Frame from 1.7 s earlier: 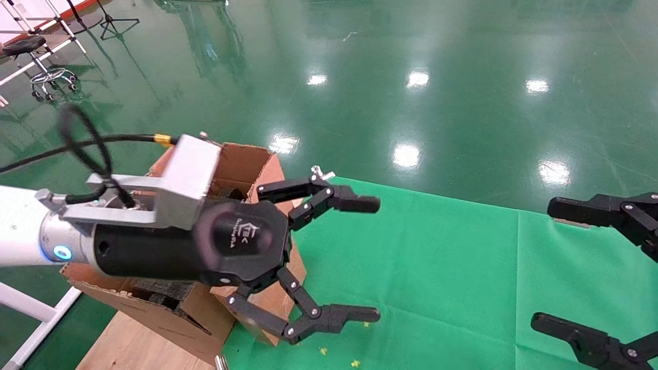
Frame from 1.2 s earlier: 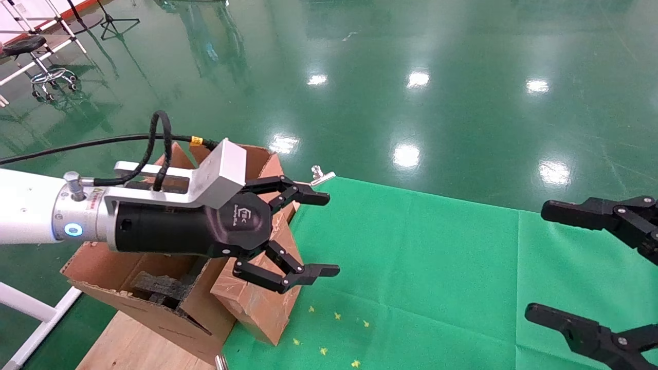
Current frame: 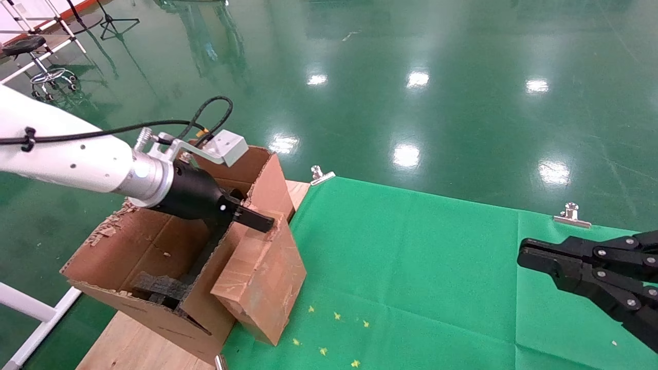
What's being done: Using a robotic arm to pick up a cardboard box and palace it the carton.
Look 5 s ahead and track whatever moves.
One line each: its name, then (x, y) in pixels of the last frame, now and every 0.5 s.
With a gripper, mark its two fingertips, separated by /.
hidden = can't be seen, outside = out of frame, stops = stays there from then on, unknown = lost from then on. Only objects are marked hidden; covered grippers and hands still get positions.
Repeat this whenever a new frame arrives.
small taped cardboard box: (260, 275) (260, 275) (260, 275) (260, 275) (260, 275) (258, 274) (222, 131) (164, 196) (144, 222) (148, 221) (151, 227)
robot's left gripper: (279, 227)/(252, 206) (287, 215)/(258, 199) (291, 238)/(263, 218) (291, 249)/(264, 228) (290, 247)/(266, 228) (288, 235)/(271, 223) (239, 129)/(229, 124) (162, 152)/(153, 148) (146, 179)/(137, 174) (151, 176)/(143, 171) (155, 210)/(148, 205)
robot's right gripper: (619, 292)/(621, 276) (619, 286)/(620, 281) (619, 286)/(620, 281) (620, 286)/(620, 281) (620, 296)/(623, 272) (629, 324)/(637, 254) (646, 350)/(654, 243) (652, 357)/outside stops

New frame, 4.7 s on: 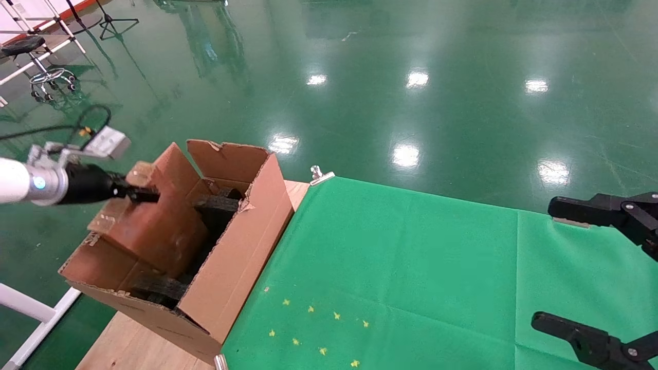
small taped cardboard box: (150, 221) (152, 231) (155, 241) (168, 248) (183, 254) (192, 258) (192, 258) (192, 258) hidden hidden hidden
robot's left gripper: (154, 187)/(146, 182) (157, 219)/(150, 214) (157, 223)/(149, 217) (166, 222)/(150, 211) (191, 188)/(170, 171) (205, 179)/(183, 158) (248, 165)/(229, 139) (296, 171)/(280, 136) (344, 212)/(335, 157) (376, 299)/(376, 206) (376, 301)/(377, 207)

